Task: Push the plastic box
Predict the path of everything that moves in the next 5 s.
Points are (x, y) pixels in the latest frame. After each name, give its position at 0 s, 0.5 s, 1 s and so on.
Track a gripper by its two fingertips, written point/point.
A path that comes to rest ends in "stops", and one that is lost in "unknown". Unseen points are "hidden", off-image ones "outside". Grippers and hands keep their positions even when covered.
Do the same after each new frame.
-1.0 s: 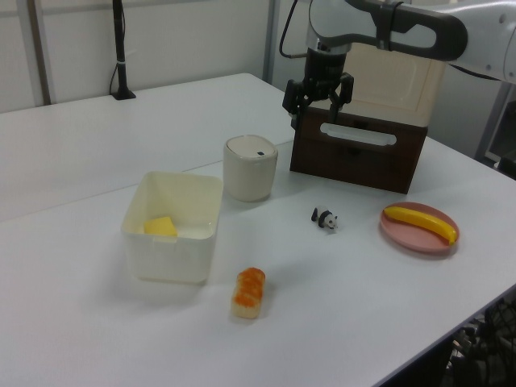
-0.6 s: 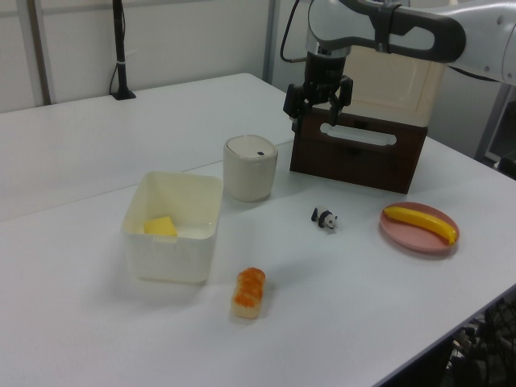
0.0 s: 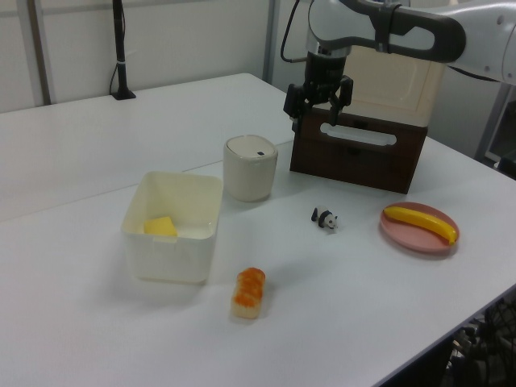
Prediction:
translucent white plastic box: (173, 227) (173, 227) (173, 227) (173, 227) (173, 227) (173, 227) (173, 227) (173, 227) (157, 225) (144, 226) (143, 226)
yellow block: (160, 229) (160, 229) (160, 229) (160, 229) (160, 229) (160, 229) (160, 229) (160, 229) (146, 228) (133, 227) (131, 227)
gripper: (331, 125)/(297, 132) (331, 125)/(297, 132) (330, 126)/(298, 133) (331, 129)/(300, 137) (320, 135)/(288, 142) (280, 143)/(261, 158) (253, 189)/(249, 210) (234, 205)/(231, 228) (213, 208)/(208, 233) (199, 208)/(191, 234) (249, 162)/(227, 180)

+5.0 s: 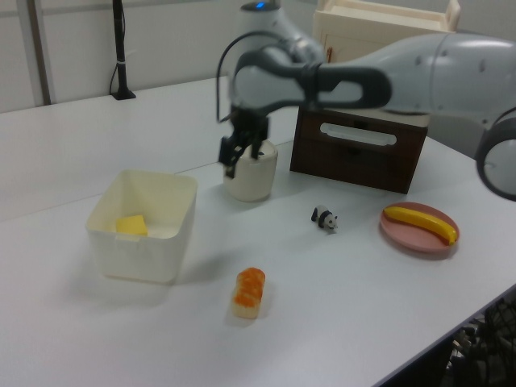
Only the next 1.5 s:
gripper: (253, 160)/(230, 177) (318, 139)/(288, 149) (332, 131)/(301, 140) (336, 126)/(304, 134)

